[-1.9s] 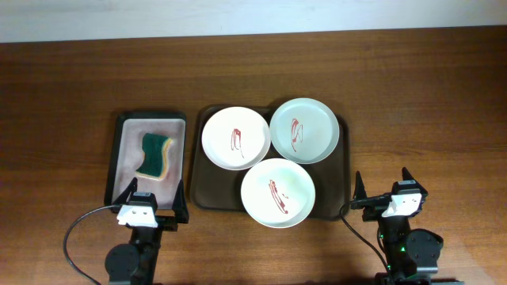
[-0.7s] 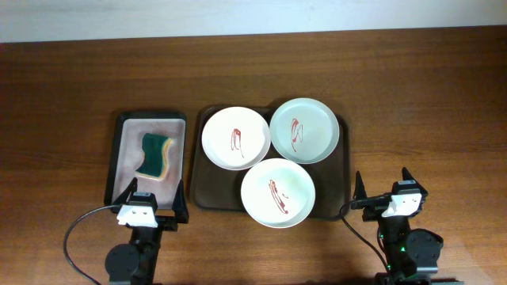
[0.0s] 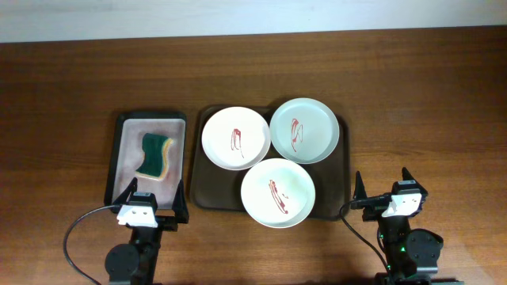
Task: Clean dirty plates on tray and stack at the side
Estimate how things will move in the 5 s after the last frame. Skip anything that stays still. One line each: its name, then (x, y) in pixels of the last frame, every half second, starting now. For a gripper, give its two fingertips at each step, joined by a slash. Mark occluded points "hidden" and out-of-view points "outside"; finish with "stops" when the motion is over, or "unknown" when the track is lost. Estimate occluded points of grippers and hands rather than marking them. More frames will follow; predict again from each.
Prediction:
green and yellow sponge: (154, 156) (154, 156) (154, 156) (154, 156) (154, 156) (154, 156) (154, 156) (154, 158) (154, 159) (155, 162) (158, 170)
robot's left gripper: (138, 180)/(180, 183) (138, 180)/(180, 183) (138, 180)/(180, 183) (139, 181)/(180, 183) (136, 183)/(178, 185) (134, 164)/(177, 163) (133, 170)/(176, 167) (134, 148)/(174, 145) (145, 146)/(175, 142) (156, 152)/(159, 152) (159, 164)/(162, 163)
robot's right gripper: (359, 173)/(401, 169) (359, 173)/(401, 169) (359, 173)/(401, 169) (359, 173)/(401, 169) (359, 175)/(399, 175) (362, 174)/(403, 173) (358, 160)/(399, 162) (341, 166)/(376, 168) (340, 166)/(375, 169) (340, 167)/(375, 170) (331, 174)/(364, 178)

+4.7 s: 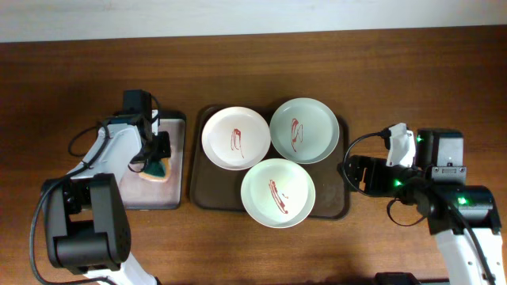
green and yellow sponge: (156, 164) (159, 174) (160, 175) (161, 175) (158, 148) (150, 122) (141, 108) (140, 112) (146, 146) (159, 168) (172, 168)
cream white plate: (278, 193) (278, 193) (278, 193) (279, 194) (279, 186) (282, 182) stops
pale green plate: (304, 131) (304, 131) (304, 131) (304, 131) (307, 125) (310, 121) stops
robot's left gripper: (157, 155)/(157, 155) (152, 169)/(173, 166) (164, 171)/(164, 171) (160, 171)/(167, 170) (162, 159)/(162, 159) (149, 128)/(149, 128) (144, 115)/(144, 115) (135, 115)/(135, 115) (142, 142)/(142, 142) (161, 175)/(161, 175) (176, 167)/(176, 167)
robot's right gripper: (339, 167)/(375, 171) (317, 181)/(346, 182) (304, 184)/(325, 185) (311, 188)/(315, 188) (312, 182)/(312, 182) (314, 177)/(315, 177) stops

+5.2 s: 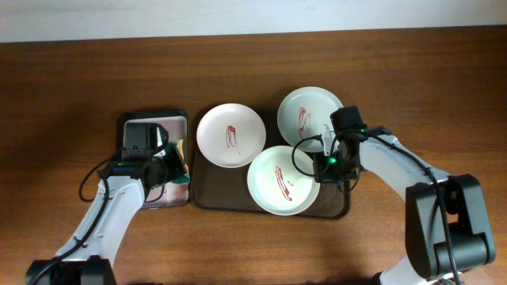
green and yellow sponge: (177, 162) (191, 141) (262, 159) (284, 178) (279, 180) (267, 169) (278, 161) (283, 165) (286, 172) (285, 177) (259, 174)
robot's left gripper: (178, 165)/(178, 165) (184, 140)/(184, 140) (261, 161)/(261, 161) (290, 182)/(290, 182) (280, 180)/(280, 180) (264, 164)/(264, 164) (285, 157)/(285, 157) (275, 174)/(275, 174) (283, 171)/(283, 171) (283, 184)/(283, 184) (258, 173)/(258, 173)

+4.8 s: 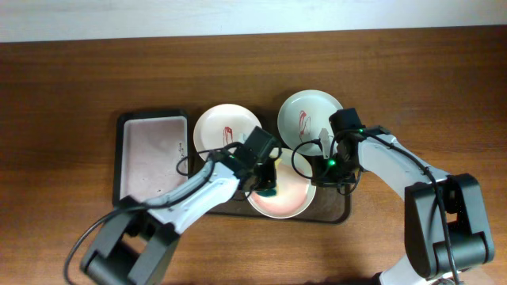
green and yellow sponge: (268, 176) (246, 172) (224, 169) (206, 166) (207, 165) (207, 165) (207, 165) (207, 165) (205, 163) (199, 158) (197, 158)
cream white plate: (280, 183) (289, 177) (298, 170) (306, 165) (309, 160) (317, 146) (345, 135) (403, 137) (391, 148) stops
robot's left gripper: (266, 178)/(266, 178) (228, 170)/(228, 170) (208, 169)/(208, 169) (205, 167)/(205, 167) (205, 165)/(205, 165) (205, 165)/(205, 165) (205, 165)/(205, 165) (205, 165)/(205, 165) (206, 163)/(206, 163) (194, 159)/(194, 159) (195, 160)/(195, 160)
robot's right gripper: (312, 183)/(317, 183) (312, 187)/(314, 187) (316, 190)/(316, 190) (350, 168)/(351, 168) (347, 162)/(347, 162) (328, 144)/(328, 144) (369, 144)/(370, 144) (436, 164)/(436, 164) (398, 145)/(412, 157) (308, 143)/(327, 143) (258, 127)/(279, 119)

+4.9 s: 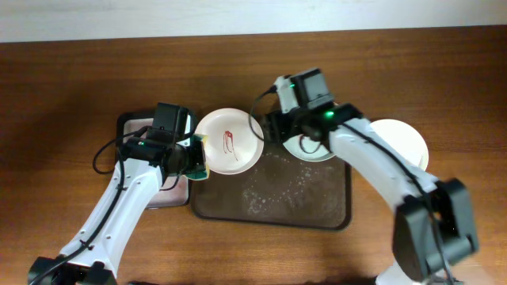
green and yellow sponge: (197, 158) (197, 158) (204, 153) (233, 162) (248, 178) (242, 171) (253, 173) (242, 172) (223, 157) (238, 154) (249, 163)
pinkish white plate: (229, 141) (232, 144) (241, 165) (246, 178) (246, 178) (244, 174) (244, 172) (242, 170) (241, 171) (243, 172) (244, 174)
robot's left gripper: (195, 160)/(195, 160) (195, 160)/(195, 160) (196, 158)/(196, 158) (233, 165)/(233, 165) (249, 180)/(249, 180) (230, 174)/(230, 174) (254, 176)/(254, 176) (239, 173)/(239, 173) (220, 159)/(220, 159) (237, 156)/(237, 156) (248, 169)/(248, 169)
robot's right gripper: (263, 125)/(284, 116) (257, 136)/(271, 133) (275, 167)/(275, 167) (276, 171)/(278, 171) stops

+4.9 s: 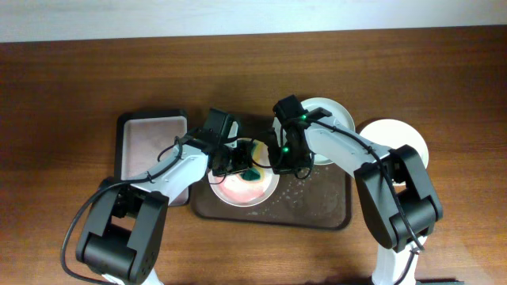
green and yellow sponge: (252, 162) (236, 166) (245, 179) (229, 175) (196, 161) (164, 160) (166, 165) (166, 166) (165, 162) stops
pinkish white plate: (244, 173) (244, 178) (242, 176) (243, 177) (246, 178) (259, 165) (279, 131) (273, 123) (293, 116) (362, 121) (415, 127)
robot's left gripper: (251, 165)/(251, 165) (236, 169)/(236, 169) (251, 186)/(251, 186) (228, 175)/(228, 175) (191, 162)/(191, 162) (159, 163)/(159, 163) (152, 168)/(177, 162) (151, 157)/(178, 151) (162, 152)/(167, 151) (150, 157)/(176, 152) (164, 169)/(166, 169)
robot's right gripper: (275, 172)/(277, 172) (275, 173)/(277, 172) (275, 173)/(279, 173) (274, 173)/(280, 173) (277, 174)/(277, 174) (292, 150)/(292, 150) (310, 120)/(310, 120) (304, 114)/(304, 114) (328, 118)/(329, 118) (415, 129)/(415, 129) (445, 153)/(445, 153)

